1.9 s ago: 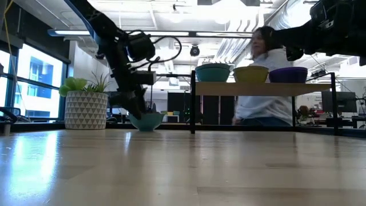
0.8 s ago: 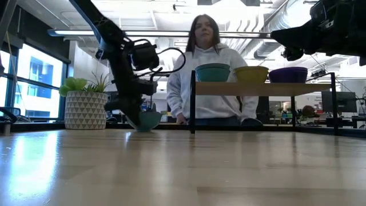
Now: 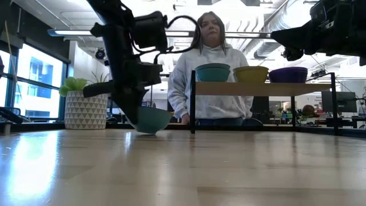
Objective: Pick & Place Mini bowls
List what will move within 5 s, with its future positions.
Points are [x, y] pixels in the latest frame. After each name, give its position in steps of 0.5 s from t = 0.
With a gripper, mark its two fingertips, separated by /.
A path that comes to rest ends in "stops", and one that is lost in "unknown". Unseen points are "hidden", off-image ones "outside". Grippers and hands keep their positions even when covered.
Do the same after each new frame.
teal mini bowl: [149, 120] [185, 99] [201, 96] [211, 102] [208, 110] [208, 124] stops
robot's left gripper: [137, 124]/[136, 124] [171, 108]/[170, 109] [196, 101]/[195, 102] [198, 112]/[197, 113] [197, 118]/[195, 119] [196, 119]/[187, 125] [181, 102]/[171, 106] [179, 89]/[178, 89] [171, 84]/[171, 84] [158, 82]/[158, 82] [155, 83]/[155, 83]
robot's right gripper: [271, 34]/[271, 34] [271, 34]/[271, 34] [271, 33]/[271, 33] [271, 33]/[271, 33] [271, 33]/[271, 33] [271, 33]/[271, 33] [271, 33]/[271, 33] [271, 34]/[271, 34] [265, 41]/[265, 41] [252, 48]/[252, 48] [242, 65]/[239, 66]

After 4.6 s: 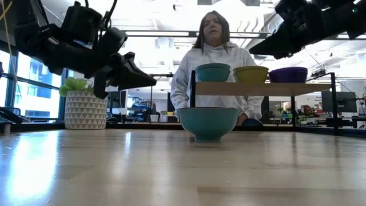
teal mini bowl: [208, 124] [208, 124] [208, 124] [208, 124] [207, 121] [207, 108] [206, 86] [209, 34] [212, 27] [217, 46] [213, 57]
robot's right gripper: [250, 50]/[249, 51] [240, 70]/[237, 70] [237, 96]/[227, 94] [235, 117]/[225, 112] [233, 127]/[225, 122] [227, 123]/[226, 122] [224, 96]/[223, 95] [221, 28]/[220, 28] [216, 27]/[216, 27] [219, 45]/[219, 45] [216, 55]/[216, 55]

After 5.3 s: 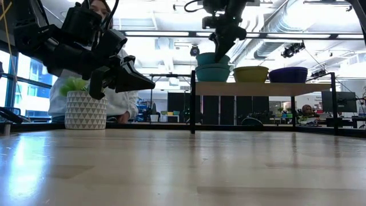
robot's right gripper: [216, 61]/[215, 61] [217, 62]/[216, 62] [217, 61]/[216, 61] [217, 55]/[217, 55] [214, 59]/[214, 59] [208, 54]/[208, 54] [215, 59]/[215, 59] [209, 52]/[209, 52] [214, 68]/[214, 68] [221, 71]/[221, 71] [218, 48]/[218, 48]

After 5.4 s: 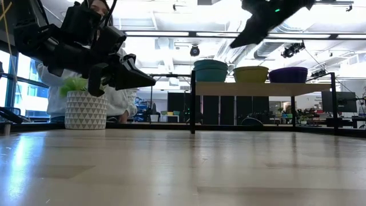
robot's right gripper: [228, 46]/[228, 46] [271, 46]/[271, 46] outside outside outside outside outside [309, 111]/[309, 111] [290, 117]/[291, 118] [281, 106]/[284, 109] [270, 76]/[269, 78]

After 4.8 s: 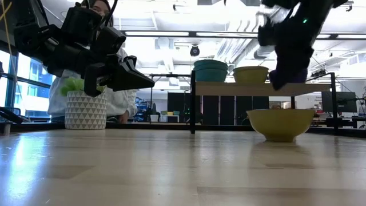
yellow mini bowl: [281, 124] [281, 124] [281, 124] [277, 118] [273, 110] [268, 103] [244, 29] [241, 29] [250, 55] [250, 59] [250, 64]
robot's right gripper: [275, 88]/[276, 91] [282, 75]/[281, 76] [302, 79]/[295, 80] [305, 111]/[294, 105] [296, 125]/[290, 120] [283, 111]/[282, 110] [248, 22]/[247, 22] [240, 22]/[240, 22] [252, 51]/[252, 51] [252, 64]/[252, 64] [252, 64]/[252, 64]

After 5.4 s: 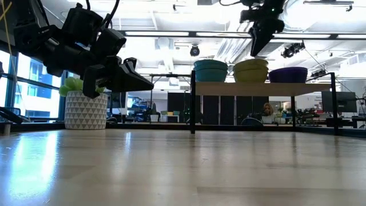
robot's left gripper: [153, 87]/[153, 87] [153, 87]/[153, 87] [153, 87]/[153, 87] [153, 87]/[153, 87] [153, 87]/[153, 87] [153, 87]/[153, 87] [152, 87]/[152, 87] [153, 86]/[153, 86] [146, 60]/[146, 60] [134, 49]/[134, 49] [120, 51]/[120, 51]
robot's right gripper: [252, 57]/[251, 57] [259, 56]/[259, 56] [260, 57]/[260, 57] [260, 68]/[260, 68] [240, 59]/[240, 59] [236, 71]/[236, 71] [243, 58]/[243, 58] [249, 66]/[249, 66] [251, 38]/[251, 38] [241, 27]/[241, 27] [255, 33]/[255, 33]

